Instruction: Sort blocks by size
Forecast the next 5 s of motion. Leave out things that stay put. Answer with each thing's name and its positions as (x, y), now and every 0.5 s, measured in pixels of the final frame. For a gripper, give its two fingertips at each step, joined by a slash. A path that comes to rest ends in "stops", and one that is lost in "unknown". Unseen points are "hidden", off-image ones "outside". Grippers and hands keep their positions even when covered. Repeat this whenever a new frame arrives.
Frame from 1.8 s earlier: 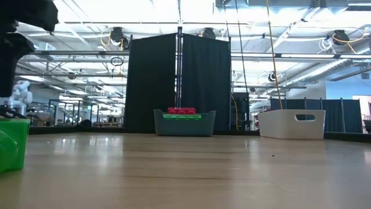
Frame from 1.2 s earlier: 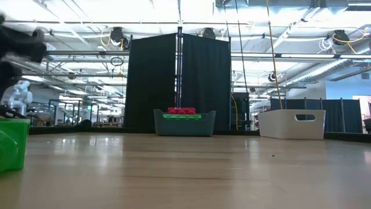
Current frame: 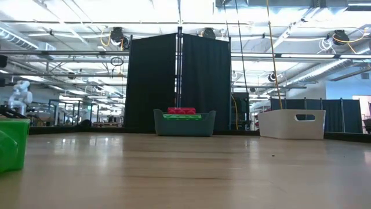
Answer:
green two-stud block: hidden hidden (1, 113) (59, 93) (118, 74) (173, 64) (214, 60) (228, 51) (228, 49) (231, 59) (247, 66)
robot's left gripper: outside outside outside (72, 94)/(60, 89) (131, 79)/(120, 63) (185, 79)/(176, 56) (229, 69)/(220, 43) (243, 59)/(234, 32) (246, 61)/(238, 35) (249, 66)/(239, 37) (236, 98)/(228, 76)
robot's right gripper: outside outside outside (326, 18)/(308, 39) (280, 27)/(258, 29) (247, 34)/(226, 33) (263, 25)/(229, 31) (251, 51)/(220, 49) (241, 51)/(222, 49) (244, 58)/(226, 56) (258, 74)/(241, 72)

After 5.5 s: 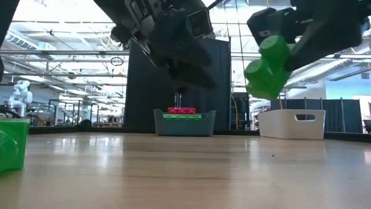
green two-stud block: (269, 67) (331, 50) (368, 35) hidden hidden hidden hidden hidden hidden hidden hidden
robot's left gripper: (215, 87)/(209, 67) (190, 69)/(184, 51) (163, 55)/(153, 34) (125, 60)/(109, 46) (109, 56)/(89, 43) (125, 55)/(112, 47) (113, 51)/(90, 32) (43, 92)/(31, 83) outside outside outside
robot's right gripper: (281, 65)/(263, 65) (355, 40)/(327, 47) outside outside outside outside outside outside outside outside outside

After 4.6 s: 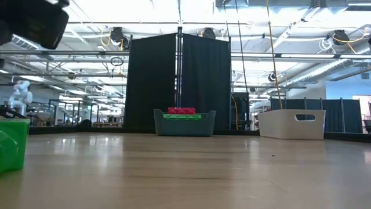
red two-stud block: hidden hidden hidden (113, 130) (122, 136) (123, 136) (131, 133) (144, 128) (164, 114) (208, 71) (213, 63)
robot's left gripper: outside outside (27, 133)/(27, 133) (122, 87)/(122, 87) (122, 89)/(123, 88) (122, 119)/(133, 117) (121, 137)/(128, 135) (120, 158)/(123, 162) (161, 129)/(162, 128) (205, 94)/(207, 78) (221, 74)/(223, 55)
robot's right gripper: outside outside (355, 30)/(341, 46) (314, 42)/(300, 48) (249, 81)/(244, 80) (237, 83)/(234, 83) (239, 84)/(235, 84) (238, 83)/(235, 84) (240, 73)/(231, 71) (245, 61)/(228, 45) (242, 57)/(225, 40)

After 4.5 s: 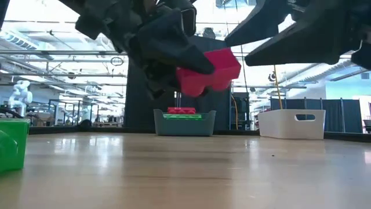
red two-stud block: (208, 71) (213, 63) (217, 54) (222, 46) (247, 42) (271, 37) (296, 33) (369, 3) hidden hidden hidden
robot's left gripper: (205, 94)/(207, 78) (221, 74)/(223, 55) (220, 71)/(222, 50) (224, 66)/(225, 43) (222, 70)/(225, 47) (222, 76)/(225, 35) (183, 82)/(184, 53) (127, 85)/(105, 56) (103, 79)/(65, 39) (103, 75)/(63, 37) (95, 75)/(43, 33)
robot's right gripper: (245, 61)/(228, 45) (242, 57)/(225, 40) (233, 58)/(220, 48) (230, 56)/(221, 49) (231, 57)/(221, 50) (238, 59)/(228, 52) (302, 40)/(289, 38) outside outside outside outside

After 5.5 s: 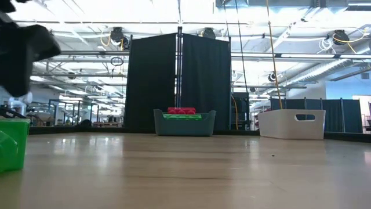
green two-stud block: (9, 145) (10, 146) (10, 146) (16, 146) (46, 142) (113, 102) (188, 55) (223, 39) (236, 13) (240, 3) (242, 5)
robot's left gripper: (20, 95)/outside outside outside outside (21, 162)/(6, 166) (101, 117)/(100, 109) (188, 71)/(197, 47) (218, 58)/(228, 30) (232, 32)/outside (242, 9)/outside (243, 7)/outside
robot's right gripper: outside outside outside (368, 22)/(352, 36) outside outside (297, 19)/(273, 10) (281, 21)/(250, 10) (265, 13)/(236, 3) (255, 7)/outside (250, 9)/(236, 4)

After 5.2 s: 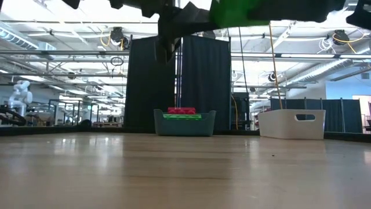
green two-stud block: (242, 7) (259, 38) (298, 37) (345, 24) hidden hidden hidden hidden hidden hidden hidden
robot's left gripper: (240, 16)/outside (235, 37)/outside (217, 46)/(232, 15) (203, 42)/(218, 15) (189, 60)/(203, 42) (187, 70)/(200, 58) (184, 74)/(196, 63) (185, 77)/(198, 67) (189, 81)/(203, 73) (202, 35)/(214, 22) outside
robot's right gripper: (249, 14)/(235, 8) (261, 47)/(248, 39) (300, 46)/(284, 42) (366, 24)/(341, 28) outside outside outside outside outside (353, 27)/(336, 32) (283, 4)/(282, 10)

